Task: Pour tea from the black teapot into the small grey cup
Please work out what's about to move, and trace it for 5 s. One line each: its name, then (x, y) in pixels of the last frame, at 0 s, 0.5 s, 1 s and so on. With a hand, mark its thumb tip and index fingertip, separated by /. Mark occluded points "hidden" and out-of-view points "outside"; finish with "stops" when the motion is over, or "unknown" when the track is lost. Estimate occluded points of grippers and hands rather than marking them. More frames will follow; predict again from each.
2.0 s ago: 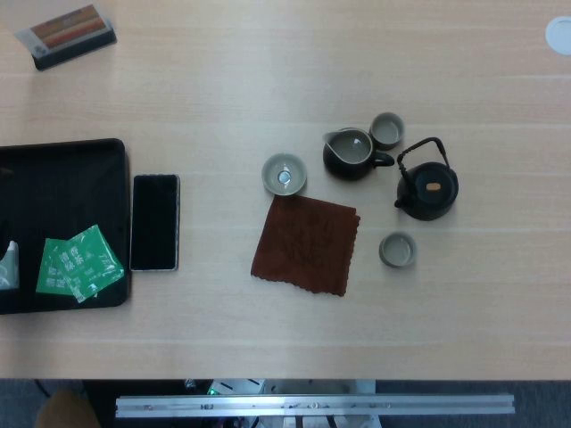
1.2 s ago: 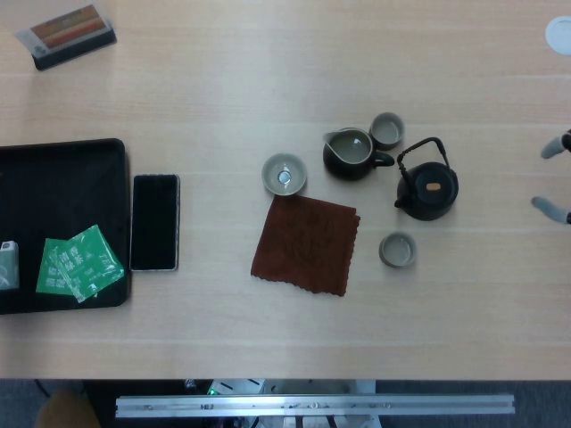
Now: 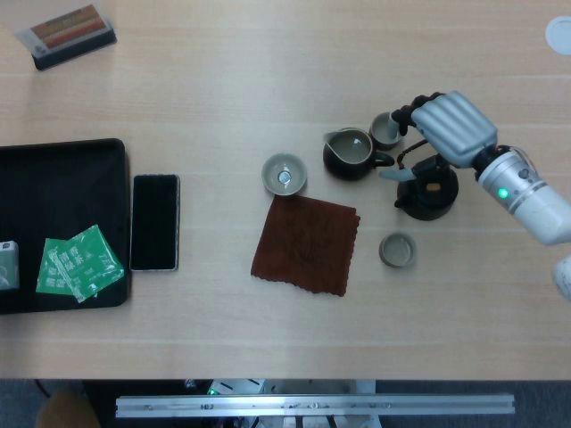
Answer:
black teapot: (427, 185) (427, 185) (428, 186) (432, 190) (436, 196) (438, 198) (438, 199) (431, 194) (427, 192) (423, 195) (423, 185)
five-fingered robot hand: (379, 174)/(393, 136) (381, 176)/(395, 143) (384, 181)/(399, 151) (394, 187)/(411, 158) (404, 200)/(420, 168) (408, 210)/(424, 176) (408, 216)/(427, 181) (405, 215)/(429, 181) (403, 214)/(428, 181) (399, 213)/(426, 181) (394, 191)/(428, 168)

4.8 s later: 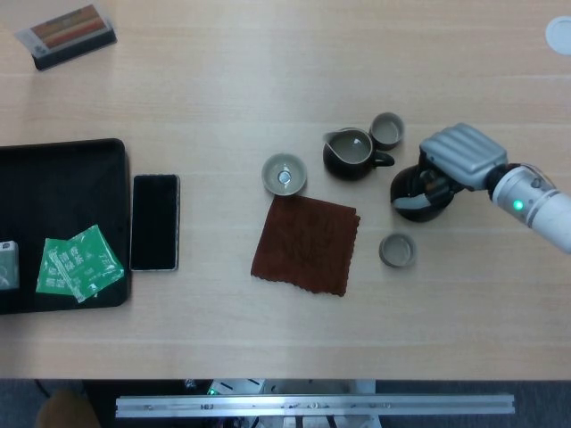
black teapot: (422, 189) (426, 179) (423, 169) (422, 165) (425, 176) (431, 192) (433, 201) (434, 202) (432, 200) (430, 198) (426, 197)
five-fingered robot hand: (393, 203)/(426, 176) (395, 173)/(432, 156) (408, 146)/(436, 141) (407, 149)/(433, 142) (408, 170)/(431, 159) (411, 197)/(430, 181) (411, 215)/(428, 196) (411, 222)/(426, 202) (407, 225)/(422, 205) (403, 228)/(416, 208) (400, 229)/(413, 212)

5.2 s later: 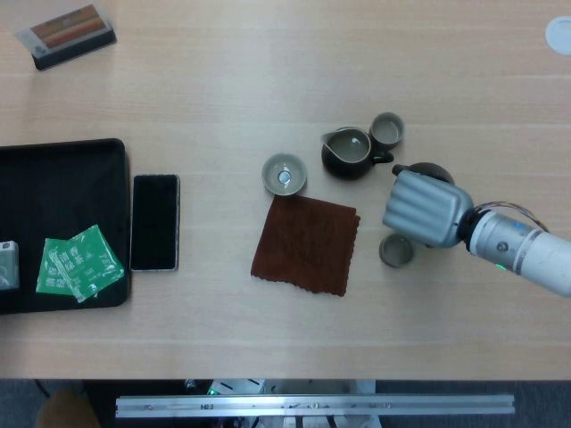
black teapot: (425, 196) (418, 196) (416, 196) (415, 198) (413, 200) (411, 199) (409, 199) (412, 202) (423, 200) (436, 196) (434, 203)
five-fingered robot hand: (399, 230)/(411, 213) (394, 234)/(405, 218) (392, 236)/(403, 221) (391, 239)/(402, 226) (390, 242)/(400, 229) (388, 243)/(399, 230) (387, 244)/(397, 231) (389, 238)/(400, 224) (400, 222)/(415, 205) (418, 201)/(436, 183) (423, 201)/(442, 184)

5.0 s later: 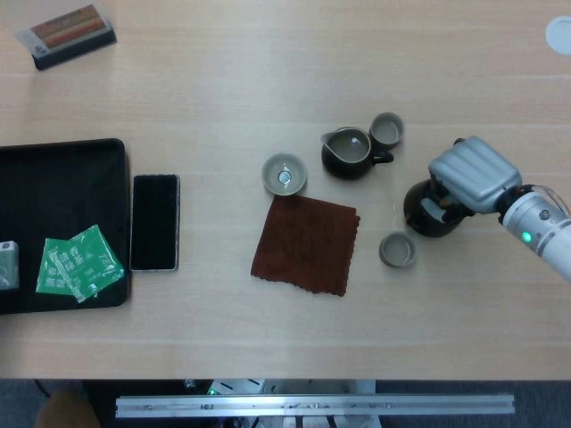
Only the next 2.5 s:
five-fingered robot hand: (423, 201)/(442, 184) (422, 202)/(441, 186) (422, 205)/(435, 186) (421, 208)/(425, 183) (424, 199)/(421, 173) (484, 163)/(477, 136)

